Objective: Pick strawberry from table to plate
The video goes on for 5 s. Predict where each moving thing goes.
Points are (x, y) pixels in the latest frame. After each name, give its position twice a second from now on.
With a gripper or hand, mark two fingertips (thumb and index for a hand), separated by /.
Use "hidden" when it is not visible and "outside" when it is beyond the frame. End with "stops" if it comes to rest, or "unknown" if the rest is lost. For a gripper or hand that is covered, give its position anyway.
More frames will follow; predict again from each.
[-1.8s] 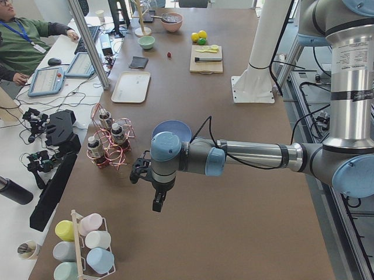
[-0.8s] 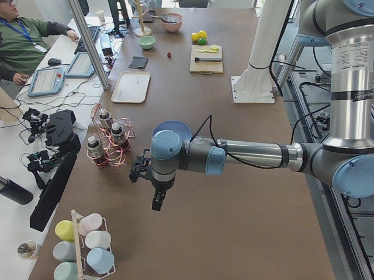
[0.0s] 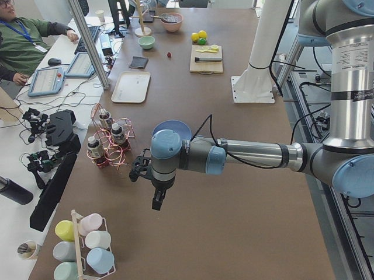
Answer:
robot's left gripper: (158, 207)/(165, 186) (158, 207)/(165, 186) (158, 207)/(165, 186) (158, 207)/(165, 186) (158, 207)/(165, 186) (157, 206)/(164, 185) (157, 206)/(164, 185) (157, 205)/(164, 185) (149, 195)/(158, 175) (135, 179)/(146, 161) (136, 167)/(143, 149)
robot's right gripper: (182, 3)/outside (182, 3)/outside (182, 3)/outside (182, 3)/outside (182, 3)/outside (182, 3)/outside (182, 3)/outside (182, 3)/outside (181, 4)/outside (179, 8)/(178, 4) (174, 14)/(172, 10)

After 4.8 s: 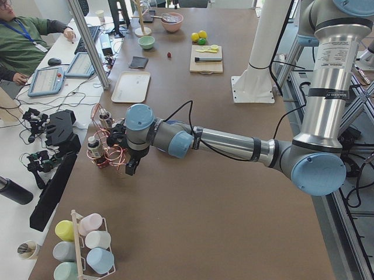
blue plate: (172, 136) (172, 136) (172, 136) (172, 136) (172, 136) (172, 136) (172, 136) (172, 136) (171, 128) (170, 110) (174, 96)
robot's left gripper: (133, 173)/(143, 155) (142, 162)/(148, 145) (155, 162)/(158, 145) (163, 158)/(166, 143) (165, 158)/(168, 144) (166, 157)/(168, 147) (167, 157)/(168, 148) (167, 153)/(167, 152) (169, 146)/(169, 145) (166, 127)/(166, 126) (172, 106)/(172, 105)
robot's right gripper: (176, 11)/(174, 7) (172, 18)/(171, 15) (172, 27)/(171, 23) (172, 30)/(172, 26) (173, 30)/(172, 26) (173, 30)/(172, 26) (173, 30)/(172, 26) (173, 30)/(173, 26) (172, 30)/(172, 26) (173, 33)/(172, 29) (173, 42)/(172, 37)

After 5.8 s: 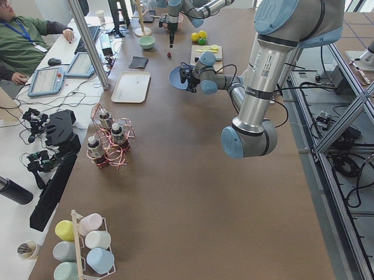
blue plate: (185, 78) (187, 79) (189, 81) (191, 82) (191, 83) stops
hand on the right: (67, 40)/(71, 43) (68, 40)/(71, 42) (68, 40)/(72, 41) (69, 40)/(72, 41) (69, 40)/(73, 41) (70, 40)/(74, 41) (71, 41)/(75, 41) (71, 40)/(76, 40) stops
robot's left gripper: (188, 91)/(188, 90) (191, 94)/(191, 94) (193, 95)/(193, 94) (193, 94)/(193, 94) (193, 93)/(193, 93) (193, 93)/(193, 93) (193, 94)/(193, 93) (194, 98)/(192, 88) (185, 98)/(185, 87) (174, 95)/(176, 85) (162, 99)/(165, 88)
robot's right gripper: (171, 49)/(171, 44) (171, 51)/(171, 45) (171, 52)/(172, 47) (170, 55)/(170, 49) (168, 57)/(169, 51) (169, 58)/(169, 53) (169, 58)/(169, 55) (167, 56)/(167, 54) (165, 52)/(166, 50) (169, 58)/(169, 56) (176, 70)/(176, 68)

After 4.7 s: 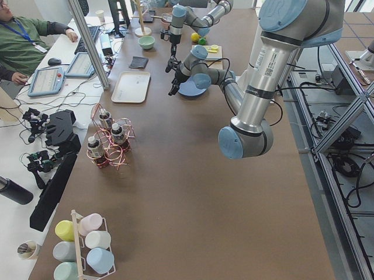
hand on the left: (28, 77)/(27, 81) (28, 77)/(27, 81) (28, 77)/(27, 81) (28, 77)/(27, 81) (29, 77)/(27, 81) (29, 77)/(27, 81) (30, 76)/(27, 80) (31, 74)/(29, 78) (37, 63)/(37, 67) (44, 52)/(45, 56) (54, 42)/(56, 46)
robot's left gripper: (170, 95)/(173, 85) (160, 101)/(164, 90) (156, 117)/(161, 105) (151, 121)/(157, 109) (147, 128)/(153, 115) (146, 131)/(152, 117) (139, 144)/(147, 130) (136, 169)/(145, 151) (140, 176)/(148, 158) (146, 185)/(152, 165) (155, 195)/(160, 174)
robot's right gripper: (171, 62)/(171, 60) (179, 73)/(179, 71) (188, 82)/(188, 79) (191, 86)/(191, 83) (192, 88)/(192, 85) (189, 83)/(188, 76) (179, 60)/(179, 53) (172, 32)/(171, 25) (175, 10)/(175, 5) (181, 3)/outside (182, 3)/outside

